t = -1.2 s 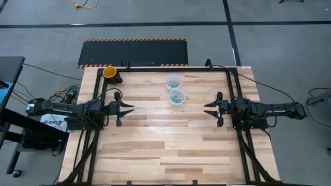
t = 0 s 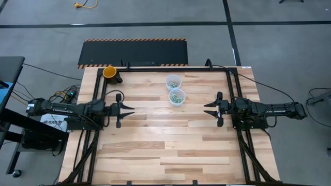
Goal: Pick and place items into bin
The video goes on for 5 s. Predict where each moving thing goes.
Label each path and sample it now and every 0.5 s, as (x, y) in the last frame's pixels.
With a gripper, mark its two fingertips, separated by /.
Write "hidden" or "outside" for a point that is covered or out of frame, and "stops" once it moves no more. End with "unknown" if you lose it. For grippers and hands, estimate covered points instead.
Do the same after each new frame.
robot's left gripper: (135, 110)/(135, 112) (134, 112)/(134, 115) (135, 110)/(135, 113) (135, 109)/(135, 112) (126, 112)/(125, 115) (128, 115)/(127, 118) stops

